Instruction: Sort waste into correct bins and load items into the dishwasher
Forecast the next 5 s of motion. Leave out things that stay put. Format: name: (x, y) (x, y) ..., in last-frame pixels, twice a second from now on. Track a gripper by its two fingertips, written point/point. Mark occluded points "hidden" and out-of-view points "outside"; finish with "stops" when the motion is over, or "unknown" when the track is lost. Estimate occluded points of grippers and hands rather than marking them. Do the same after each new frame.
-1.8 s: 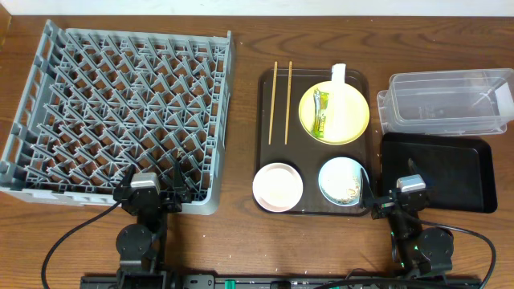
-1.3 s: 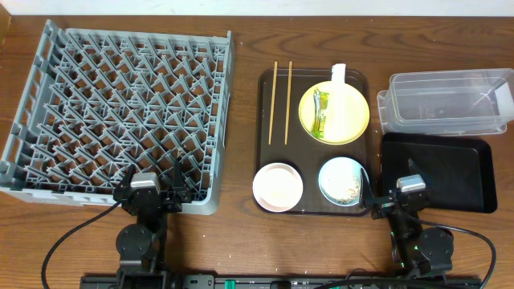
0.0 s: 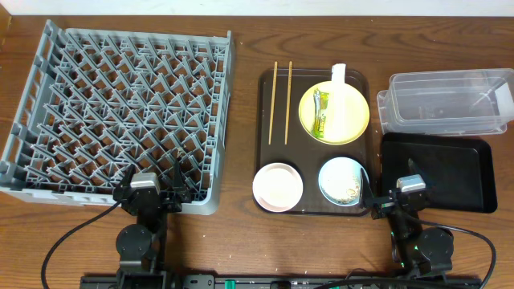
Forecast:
white paper napkin: (338, 100) (338, 100) (338, 100) (338, 100) (338, 100) (350, 85) (378, 79) (421, 102) (431, 105) stops
green snack wrapper: (320, 113) (320, 113) (320, 113) (320, 113) (320, 113) (320, 113) (320, 113) (320, 113) (320, 113) (322, 113) (356, 91)
robot's left gripper: (134, 165)/(176, 162) (151, 158)/(192, 163) (155, 128)/(197, 135) (178, 124)/(213, 122) stops
robot's right gripper: (362, 169)/(406, 161) (357, 171)/(400, 161) (357, 142)/(401, 132) (338, 95)/(369, 93) (339, 109)/(354, 111) (344, 117)/(344, 117) (409, 79)/(409, 79) (423, 84)/(439, 106) (334, 81)/(356, 83) (314, 110)/(330, 111) (344, 90)/(344, 90)

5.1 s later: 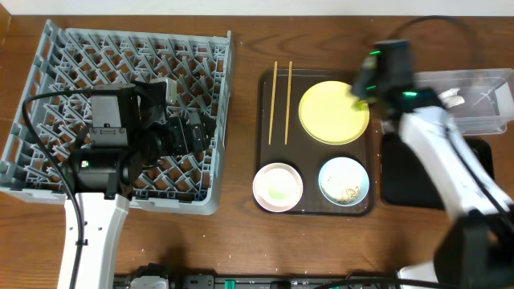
green snack wrapper: (365, 85) (428, 101) (427, 108) stops
white cup: (278, 186) (278, 186) (278, 186) (278, 186) (281, 184) (283, 172) (280, 147) (271, 135) (263, 134) (260, 132) (257, 129)
robot's left gripper: (179, 124)/(214, 122) (179, 124)/(214, 122) (179, 127)/(214, 124) (179, 133)/(214, 131) (172, 135)/(210, 139) (176, 136)/(213, 138) (231, 123)/(245, 130) (253, 133)/(257, 143) (256, 135)/(260, 145) (259, 138)/(262, 147) (258, 129)/(263, 141)
robot's right gripper: (371, 80)/(371, 80) (429, 86)/(443, 105) (385, 75)/(404, 85) (298, 162)/(315, 156) (292, 176)/(293, 175) (304, 144)/(304, 144) (310, 107)/(310, 107) (276, 123)/(276, 123) (270, 122)/(270, 122) stops

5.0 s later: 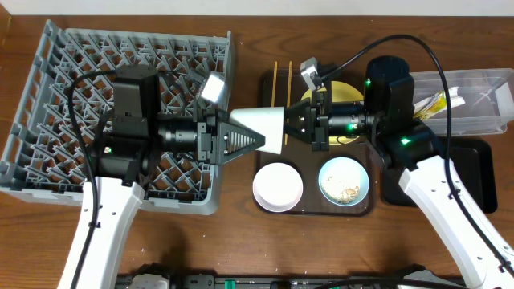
white cup: (257, 129) (256, 128) (257, 125) (210, 132) hidden (103, 168) (99, 173) (103, 177) stops
robot's left gripper: (258, 128)/(263, 140) (257, 124)/(263, 137) (257, 123)/(263, 135) (194, 126)/(214, 122) (113, 177)/(144, 160) (90, 173)/(114, 150) (76, 184)/(96, 158) (88, 173)/(112, 144) (160, 142)/(196, 138) (177, 156)/(214, 159) (177, 156)/(214, 159)
robot's right gripper: (269, 122)/(269, 122) (269, 122)/(269, 122) (269, 125)/(270, 122) (309, 111)/(323, 105) (320, 126)/(342, 126) (320, 126)/(344, 126) (321, 128)/(345, 130) (320, 128)/(345, 129) (294, 140)/(315, 136) (295, 123)/(313, 122) (312, 157)/(327, 159)

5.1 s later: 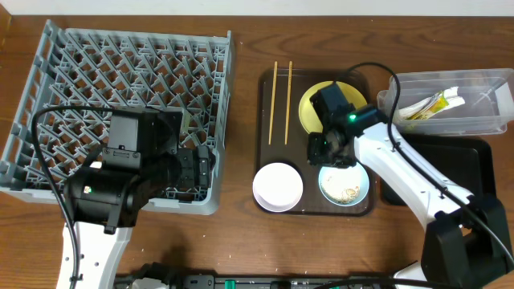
light blue bowl: (344, 181) (345, 180) (345, 162) (394, 149) (427, 155) (431, 156) (431, 156) (419, 154) (405, 151) (390, 149) (349, 165)
rice and food scraps: (344, 189) (345, 188) (345, 168) (394, 160) (425, 179) (428, 188) stops
robot's left gripper: (177, 155)/(214, 158) (177, 157)/(214, 159) (178, 156)/(215, 159) (181, 156)/(217, 158) (181, 156)/(217, 158) (181, 156)/(217, 159) (181, 156)/(217, 160) (181, 154)/(217, 157) (181, 154)/(217, 157) (181, 153)/(217, 156) (182, 145)/(218, 149)
robot's right gripper: (313, 159)/(328, 161) (321, 173)/(321, 173) (328, 152)/(328, 152) (390, 137)/(390, 137) (429, 147)/(429, 147) (434, 150)/(434, 150) (433, 150)/(433, 150) (427, 148)/(427, 148) (422, 143)/(422, 143) (384, 141)/(384, 141) (319, 165)/(319, 165)

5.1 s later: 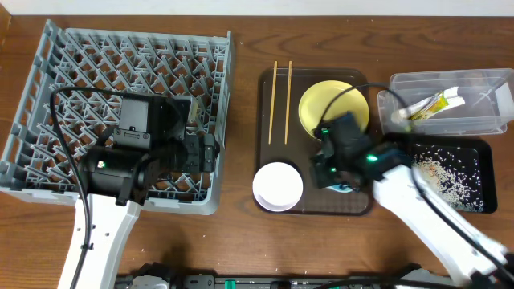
light blue bowl: (341, 169) (332, 174) (334, 170) stops
wooden chopstick: (272, 103) (272, 103) (272, 103) (272, 103) (272, 103) (262, 105) (226, 104) hidden hidden (220, 103) (220, 103)
robot's left gripper: (182, 143)/(218, 146) (191, 123)/(226, 128) (253, 88)/(279, 95) (267, 103)/(281, 107) (272, 103)/(276, 104) (264, 100)/(266, 101) (212, 99)/(214, 99) (209, 114)/(213, 115) (242, 87)/(258, 91) (275, 95)/(289, 99) (277, 105)/(289, 108)
robot's right gripper: (317, 171)/(317, 171) (312, 162)/(338, 159) (361, 129)/(385, 137) (359, 136)/(380, 143) stops

